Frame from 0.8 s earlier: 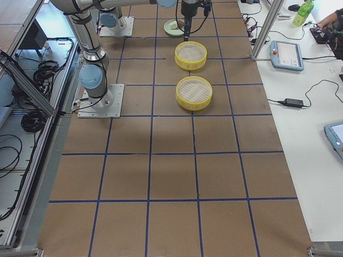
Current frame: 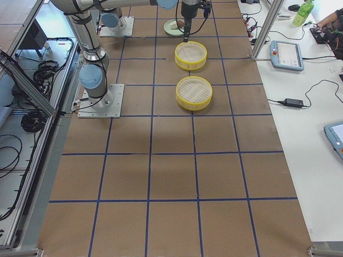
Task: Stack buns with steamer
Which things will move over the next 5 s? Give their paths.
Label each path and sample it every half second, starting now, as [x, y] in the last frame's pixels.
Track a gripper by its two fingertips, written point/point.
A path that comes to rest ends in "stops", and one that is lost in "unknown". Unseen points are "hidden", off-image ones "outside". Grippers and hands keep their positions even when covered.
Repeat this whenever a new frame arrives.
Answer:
yellow steamer basket: [194, 93] [194, 93] [194, 93] [194, 93] [194, 93] [194, 93] [194, 93] [194, 93] [195, 89] [199, 77] [201, 62]
white bun: [174, 26] hidden hidden hidden [179, 25] [183, 28] hidden hidden hidden hidden hidden
right gripper: [185, 42]/[185, 40] [187, 53]/[188, 50] [191, 67]/[192, 64] [199, 85]/[199, 82] [204, 99]/[204, 95] [201, 103]/[202, 100] [198, 106]/[199, 103] [196, 108]/[196, 105] [198, 103]/[198, 101] [201, 90]/[201, 88] [200, 74]/[200, 72]
left gripper: outside outside outside outside [179, 25]/[180, 23] [183, 29]/[184, 26] [184, 34]/[189, 33] [185, 39]/[193, 40] [186, 35]/[190, 34] [184, 29]/[186, 27] [182, 24]/[183, 22]

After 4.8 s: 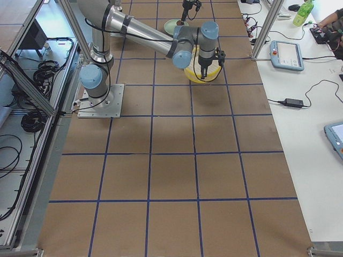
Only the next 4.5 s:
yellow steamer basket: [203, 66] [198, 57] [193, 49] stops
brown bun: [180, 24] hidden hidden hidden hidden hidden [186, 44] stops
right gripper: [203, 79]/[203, 77] [197, 68]/[197, 66] [191, 57]/[191, 55] [189, 57]/[189, 55] [189, 58]/[189, 55] [189, 58]/[189, 56] [189, 58]/[189, 55] [187, 53]/[187, 50] [186, 48]/[186, 45] [184, 42]/[184, 40]

